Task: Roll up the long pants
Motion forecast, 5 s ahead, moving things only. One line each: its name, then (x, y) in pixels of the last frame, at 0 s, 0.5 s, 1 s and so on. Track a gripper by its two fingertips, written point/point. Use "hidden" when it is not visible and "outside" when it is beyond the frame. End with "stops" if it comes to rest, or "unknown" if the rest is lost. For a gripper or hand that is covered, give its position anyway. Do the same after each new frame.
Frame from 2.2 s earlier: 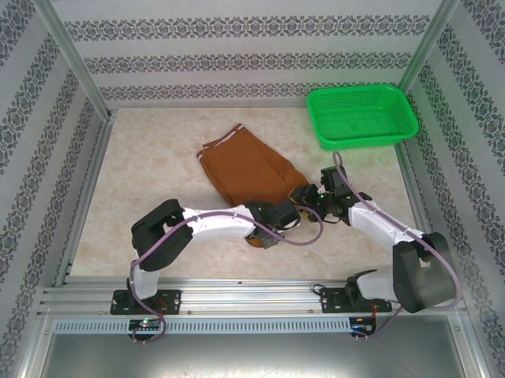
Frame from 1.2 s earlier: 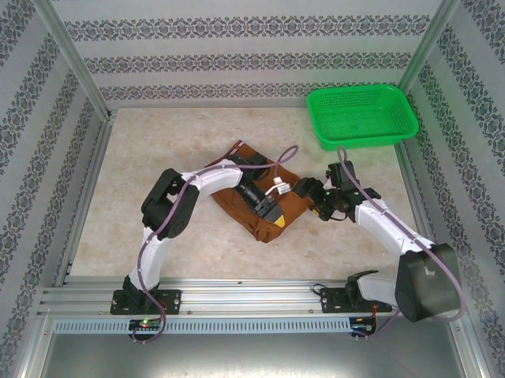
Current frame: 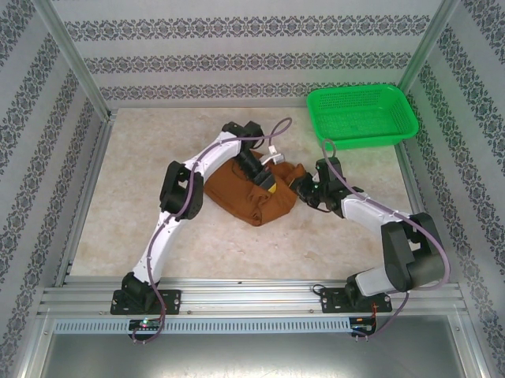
robot's left gripper: (270, 189)/(271, 190) (260, 187)/(261, 187) (257, 215)/(258, 217) (243, 195)/(250, 206) (263, 200)/(275, 227) (265, 207)/(274, 229) (269, 219)/(271, 224) (268, 217)/(271, 220) (268, 214)/(270, 214) (265, 212)/(267, 212) (264, 212)/(266, 212)
robot's right gripper: (291, 189)/(293, 190) (286, 184)/(287, 185) (279, 201)/(281, 202) (286, 202)/(288, 203) (286, 203)/(287, 205) (286, 203)/(287, 205) (286, 203)/(288, 205) (290, 192)/(300, 203) (291, 183)/(306, 199) (277, 189)/(293, 203) (277, 190)/(294, 206)

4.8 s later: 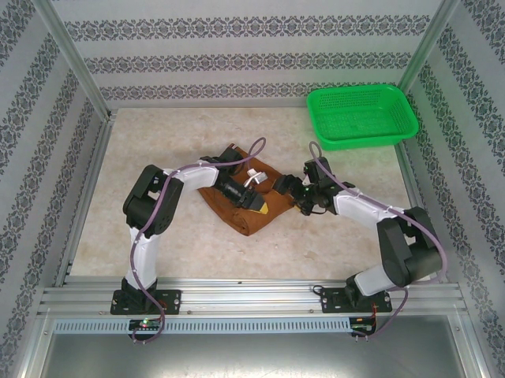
brown long pants: (245, 190) (244, 189) (244, 191) (244, 193) (256, 193) (257, 191) (268, 184) (267, 190) (264, 194) (258, 194) (248, 195)
robot's left gripper: (264, 213)/(266, 212) (264, 210)/(266, 210) (259, 207)/(261, 206) (251, 210)/(255, 211) (254, 203)/(269, 227) (260, 208)/(273, 234) (275, 218)/(276, 219) (270, 220)/(271, 222) (268, 214)/(269, 215) (260, 205)/(261, 205) (253, 206)/(253, 205)
robot's right gripper: (275, 189)/(291, 204) (278, 193)/(296, 209) (265, 191)/(281, 207) (270, 197)/(270, 198) (287, 206)/(288, 207) (289, 208)/(290, 209) (299, 204)/(300, 206) (293, 186)/(307, 205) (293, 177)/(308, 196) (287, 184)/(302, 203) (264, 186)/(276, 201)

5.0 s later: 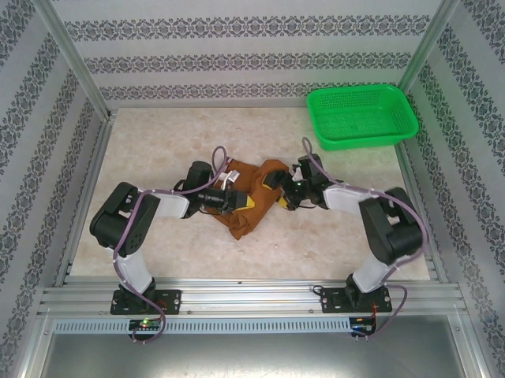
brown long pants: (248, 195) (251, 195) (277, 208) (275, 207) (277, 205) (280, 203) (284, 200) (281, 192) (275, 186) (269, 181) (259, 174)
robot's left gripper: (253, 206)/(253, 205) (249, 196)/(252, 196) (253, 193)/(273, 216) (264, 215)/(278, 242) (270, 222)/(276, 234) (273, 225)/(275, 229) (275, 217)/(277, 217) (273, 206)/(273, 204) (267, 203)/(267, 200) (264, 202)/(265, 199) (260, 195)/(261, 193)
robot's right gripper: (263, 185)/(275, 200) (276, 193)/(278, 195) (299, 209)/(301, 211) (297, 211)/(299, 213) (302, 213)/(304, 215) (307, 185)/(323, 204) (300, 192)/(317, 210) (287, 192)/(303, 210) (271, 183)/(286, 200) (261, 181)/(278, 197) (260, 182)/(263, 185)

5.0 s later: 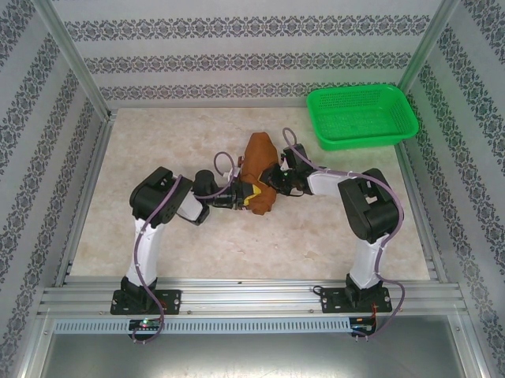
brown long pants: (259, 174) (256, 168) (276, 147) (340, 101) (353, 110) (358, 118) stops
robot's left gripper: (260, 195)/(261, 193) (245, 186)/(252, 185) (220, 179)/(223, 178) (228, 173)/(230, 172) (230, 176)/(232, 175) (220, 150)/(223, 150) (161, 161)/(174, 161) (146, 174)/(174, 174) (134, 184)/(162, 179) (147, 181)/(175, 182) (152, 175)/(179, 176)
robot's right gripper: (260, 182)/(263, 185) (255, 173)/(260, 177) (276, 159)/(282, 163) (340, 98)/(345, 104) (351, 117)/(352, 123) (348, 76)/(371, 93) (302, 166)/(332, 163) (301, 169)/(331, 164) (306, 172)/(336, 167) (328, 179)/(357, 179) (323, 173)/(350, 172)

